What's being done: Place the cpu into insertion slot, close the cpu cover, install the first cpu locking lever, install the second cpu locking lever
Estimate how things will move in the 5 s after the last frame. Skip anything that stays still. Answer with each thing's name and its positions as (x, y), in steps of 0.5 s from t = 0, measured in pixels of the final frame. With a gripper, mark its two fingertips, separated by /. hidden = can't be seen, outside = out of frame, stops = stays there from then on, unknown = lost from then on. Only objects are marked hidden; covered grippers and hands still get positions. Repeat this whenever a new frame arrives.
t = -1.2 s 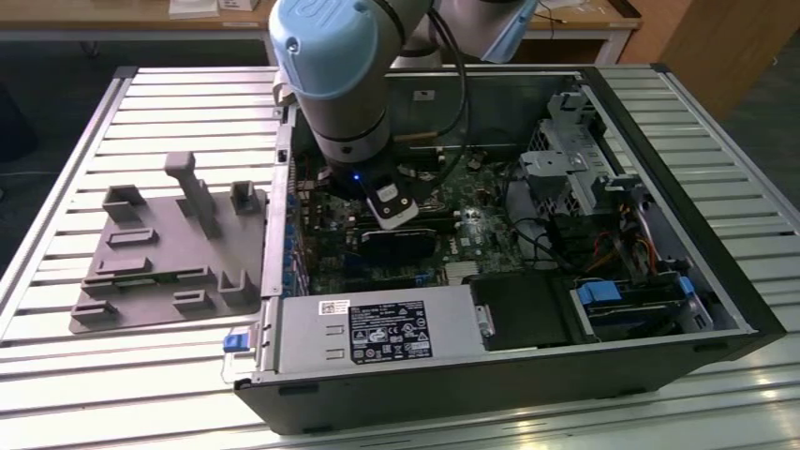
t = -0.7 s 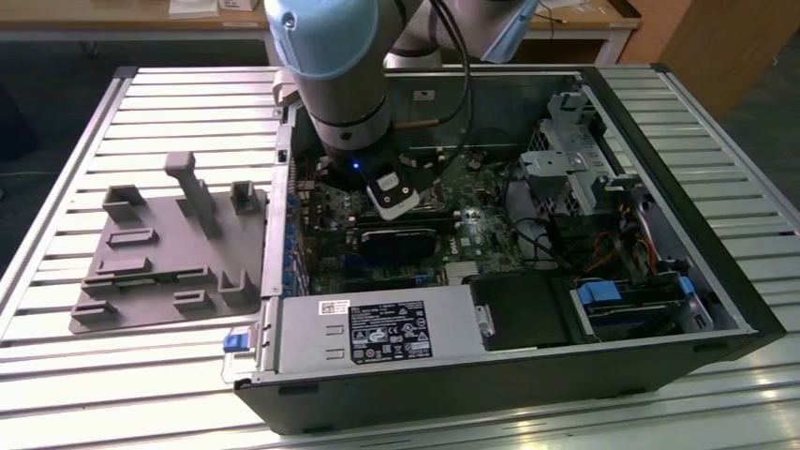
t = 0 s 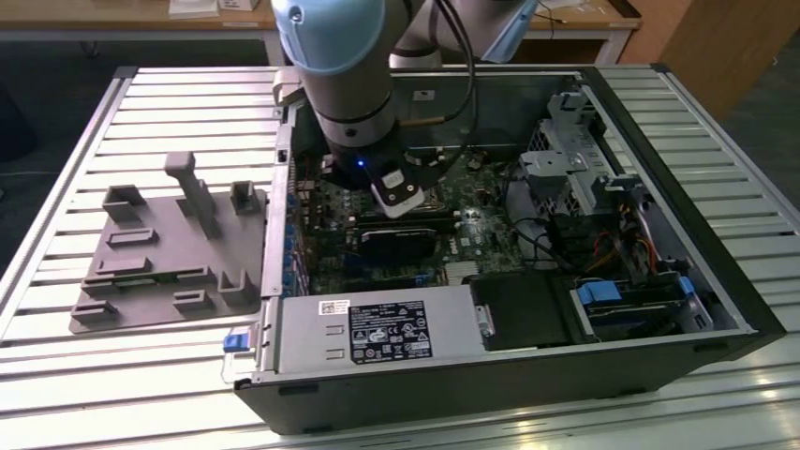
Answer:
square CPU chip: hidden hidden hidden hidden (404, 199) (408, 194) (410, 191) (411, 189) stops
gripper: (381, 201)/(381, 201) (389, 201)/(388, 201) (396, 201)/(396, 201) (404, 202)/(404, 202) (407, 201)/(406, 201) (409, 197)/(409, 197) (412, 194)/(411, 194) stops

